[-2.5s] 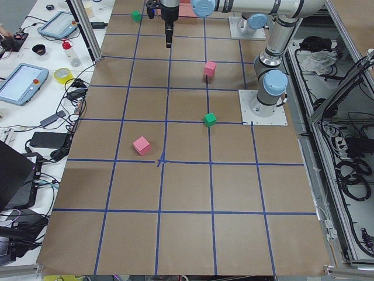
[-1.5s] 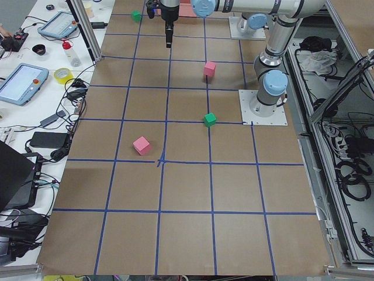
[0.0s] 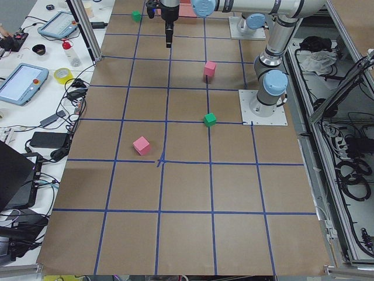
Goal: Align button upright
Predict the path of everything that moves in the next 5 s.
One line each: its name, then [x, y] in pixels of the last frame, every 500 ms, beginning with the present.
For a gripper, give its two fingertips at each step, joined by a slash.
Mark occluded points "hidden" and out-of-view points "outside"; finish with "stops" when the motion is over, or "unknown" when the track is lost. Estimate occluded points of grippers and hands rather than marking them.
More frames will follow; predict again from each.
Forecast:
robot's right gripper: outside outside outside outside outside [177, 3]/outside [178, 7]/[181, 0] [181, 8]/[183, 4] [181, 2]/outside outside outside

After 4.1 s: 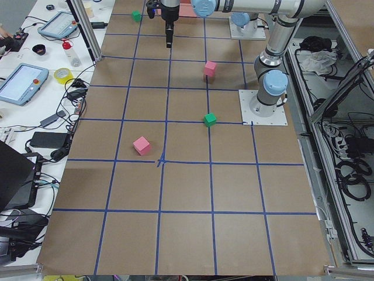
robot's right gripper: outside outside outside [179, 1]/outside [180, 6]/outside [182, 8]/[184, 2] [183, 10]/[185, 3] [184, 9]/[185, 6] [184, 5]/[185, 2] outside outside

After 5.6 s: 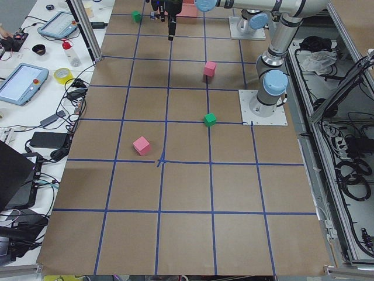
yellow-capped black push button: [156, 16] [155, 33] [154, 50] [156, 55] [158, 57] [159, 59] stops
robot's left gripper: [171, 41]/[170, 29] [170, 41]/[170, 29] [170, 41]/[170, 30] [173, 45]/[173, 33] [175, 46]/[174, 34] [169, 49]/[168, 37] [169, 54]/[168, 43] [174, 58]/[174, 48] [176, 62]/[175, 52] [177, 64]/[177, 54] [179, 64]/[178, 54]
robot's right gripper: [163, 22]/[163, 18] [162, 42]/[162, 38] [161, 56]/[160, 53] [163, 61]/[162, 58] [165, 62]/[164, 58] [166, 62]/[165, 58] [167, 59]/[164, 51] [170, 42]/[168, 33] [172, 13]/[171, 4] [175, 4]/outside [174, 1]/outside

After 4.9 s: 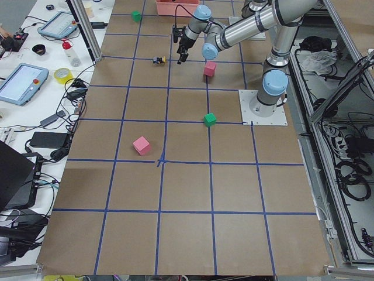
yellow-capped black push button: [160, 60] [160, 60] [160, 60] [160, 60] [160, 60] [160, 60] [159, 59] [158, 58] [157, 55] [157, 52] hidden
robot's left gripper: [179, 64]/[178, 54] [175, 64]/[174, 54] [166, 62]/[167, 53] [162, 64]/[164, 55] [162, 64]/[163, 56] [162, 65]/[164, 56] [163, 64]/[164, 57] [162, 63]/[163, 59] [160, 57]/[161, 53] [161, 53]/[162, 49] [169, 52]/[168, 47]

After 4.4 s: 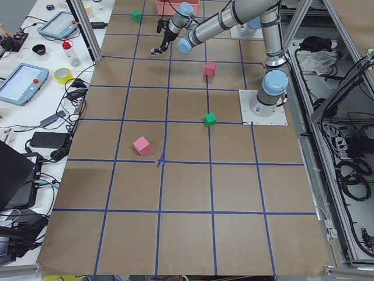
robot's left gripper: [160, 54]/[161, 50] [167, 53]/[167, 48] [174, 48]/[171, 44] [174, 48]/[169, 45] [174, 50]/[169, 48] [174, 50]/[169, 47] [173, 52]/[168, 49] [173, 52]/[168, 49] [172, 53]/[161, 45] [171, 50]/[162, 38] [175, 43]/[172, 30]

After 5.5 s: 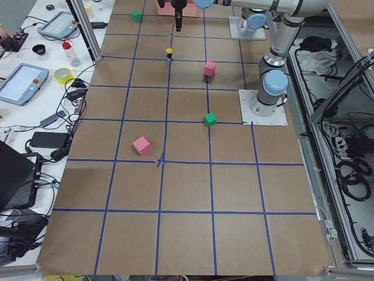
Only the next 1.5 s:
robot's left gripper: [178, 32]/[178, 18] [177, 31]/[181, 20] [174, 39]/[178, 28] [173, 45]/[176, 33]

